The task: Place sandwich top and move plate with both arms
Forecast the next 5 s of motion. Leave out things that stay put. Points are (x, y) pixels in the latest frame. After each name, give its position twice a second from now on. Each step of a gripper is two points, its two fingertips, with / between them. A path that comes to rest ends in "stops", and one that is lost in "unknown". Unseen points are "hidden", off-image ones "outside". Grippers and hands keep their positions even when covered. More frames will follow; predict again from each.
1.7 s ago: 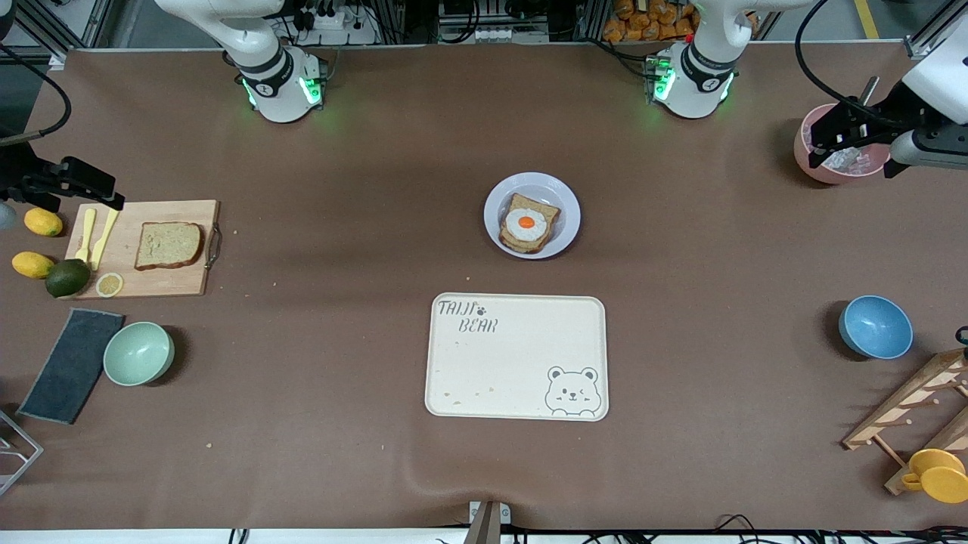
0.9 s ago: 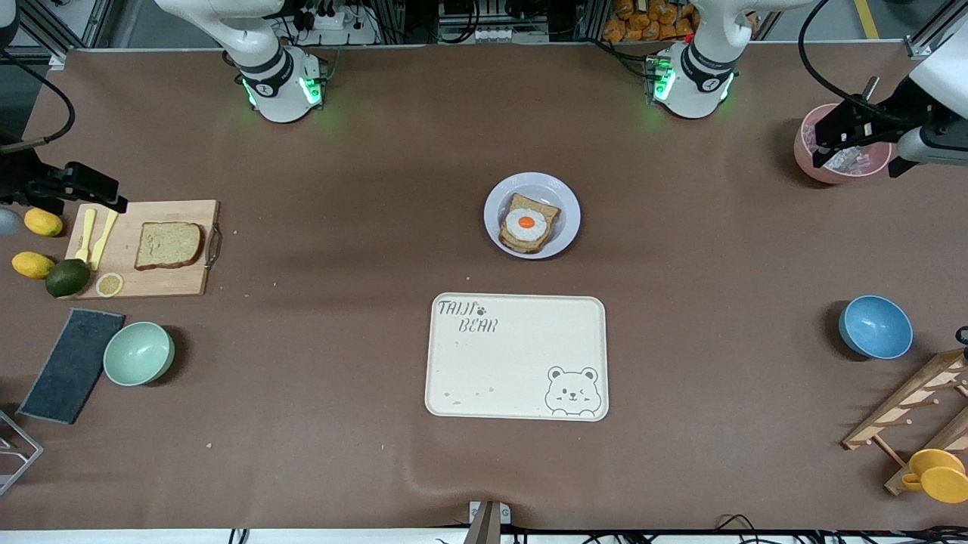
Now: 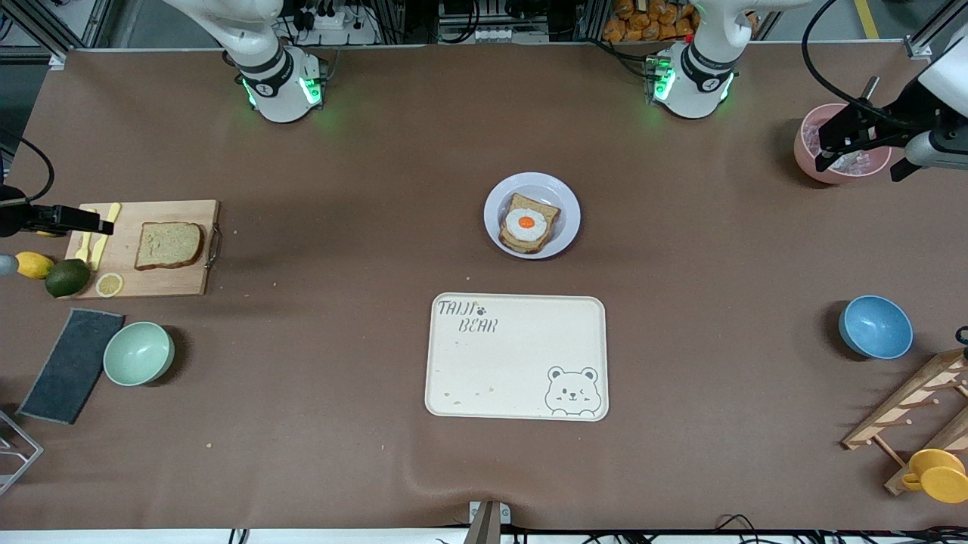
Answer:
plain bread slice: (169, 245) (169, 245) (169, 245) (169, 245) (171, 245) (179, 245) (209, 245) (256, 243) (333, 232) (405, 212) (480, 201)
robot's right gripper: (67, 229)/(111, 229) (74, 243)/(108, 240) (90, 247)/(120, 240) (119, 252)/(140, 246) (140, 251)/(146, 248) (146, 250)/(147, 250) (158, 251)/(158, 250) (221, 253)/(222, 253) (303, 240)/(304, 239) (376, 219)/(377, 219) (455, 200)/(456, 200)

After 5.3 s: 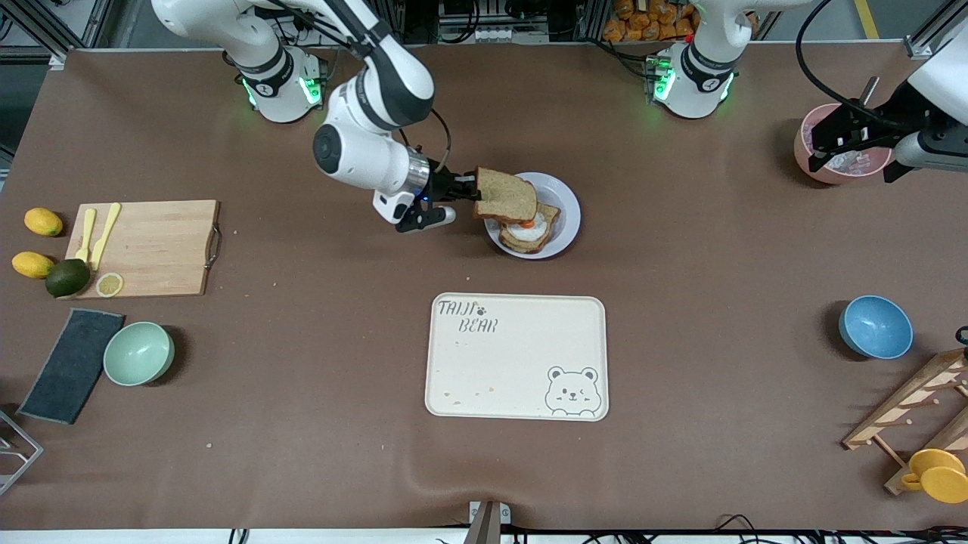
plain bread slice: (504, 196) (523, 206) (526, 216) stops
robot's left gripper: (813, 167)/(882, 177) (812, 167)/(880, 177) (810, 167)/(878, 177) (806, 167)/(873, 177) (800, 169)/(861, 179) (731, 217)/(773, 227) (694, 243)/(719, 261) (677, 239)/(693, 257) (614, 239)/(633, 256) (591, 221)/(605, 240) (577, 223)/(590, 241)
robot's right gripper: (477, 196)/(478, 196) (497, 204)/(498, 204) (497, 216)/(502, 215) (472, 236)/(502, 232) (387, 256)/(420, 251) (254, 259)/(290, 257) (155, 276)/(194, 266) (49, 272)/(97, 252) (27, 270)/(83, 244) (48, 256)/(106, 240) (54, 215)/(114, 208)

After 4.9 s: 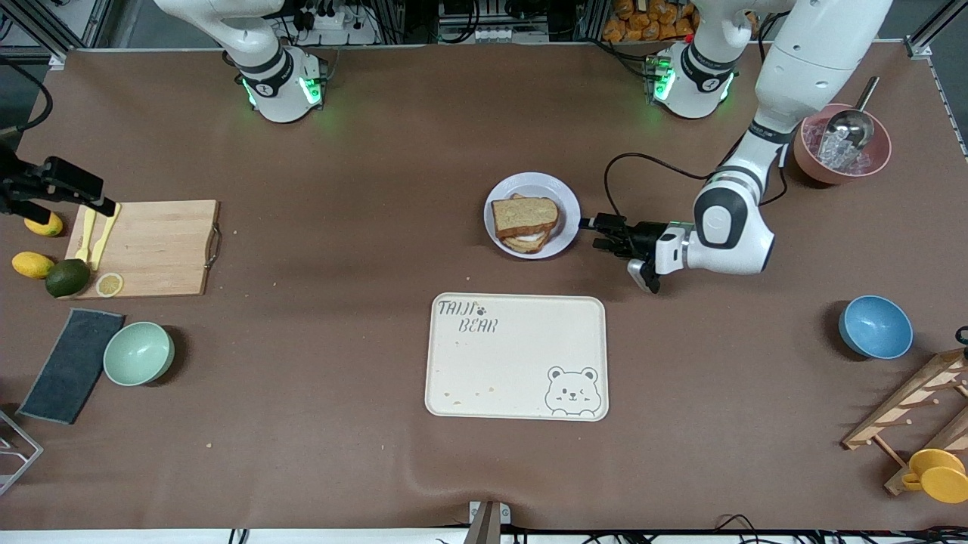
plain bread slice: (525, 216) (525, 216) (525, 216) (524, 215) (523, 213) (523, 209) (535, 216) (548, 226) (562, 236) (570, 261) (579, 299)
white round plate: (532, 215) (532, 215) (532, 215) (532, 215) (532, 214) (531, 213) (542, 221) (555, 230) (568, 239) (576, 262) (583, 299)
toast with fried egg: (529, 224) (529, 224) (529, 224) (529, 224) (529, 223) (528, 222) (540, 230) (554, 241) (568, 251) (578, 278) (589, 315)
robot's left gripper: (579, 224)/(592, 241) (567, 220)/(582, 238) (563, 217)/(577, 234) (558, 212)/(571, 230) (559, 218)/(563, 224) (560, 220)/(561, 221) (566, 219)/(567, 221) (586, 228)/(586, 229) (601, 238)/(602, 239) (611, 260)/(611, 261) (618, 289)/(618, 290)

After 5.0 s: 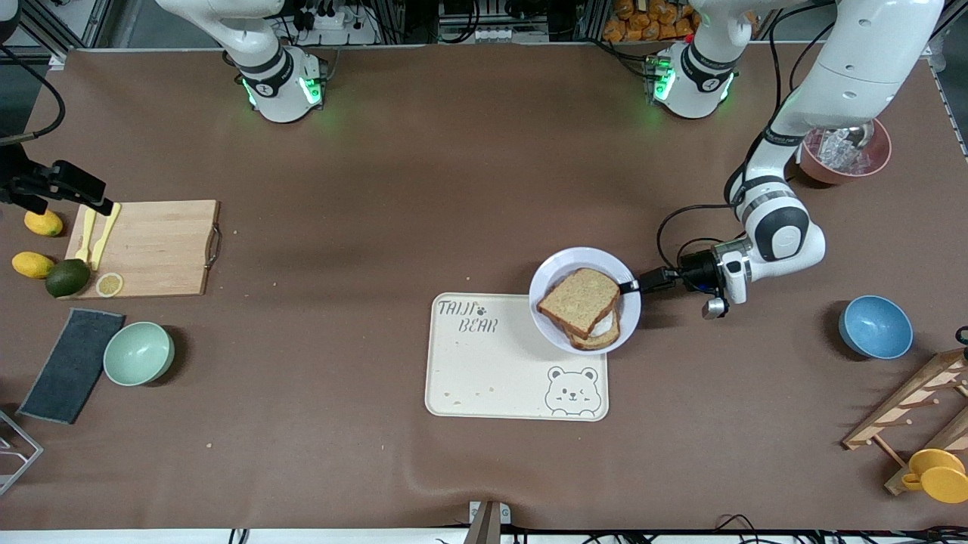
plain bread slice: (579, 301) (553, 335) (545, 357) (541, 358) stops
white round plate: (584, 301) (559, 335) (551, 354) stops
toast with fried egg: (590, 317) (566, 352) (560, 372) (556, 373) stops
robot's left gripper: (618, 291)/(618, 291) (591, 319)/(591, 319) (580, 335)/(580, 335) (567, 335)/(568, 335) (570, 340)/(574, 338) (580, 339)/(585, 336) (596, 346)/(603, 341) (613, 347)/(632, 346) (684, 358)/(714, 364) (743, 348)/(781, 360) (782, 316)/(831, 325)

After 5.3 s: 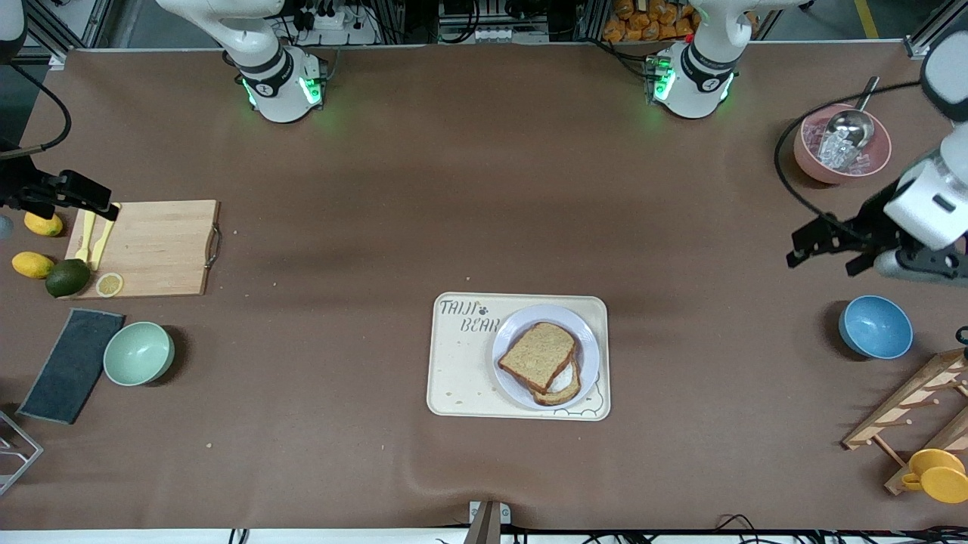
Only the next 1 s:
robot's left gripper: (791, 262)/(845, 270) (782, 196)/(844, 200) (791, 185)/(858, 194)

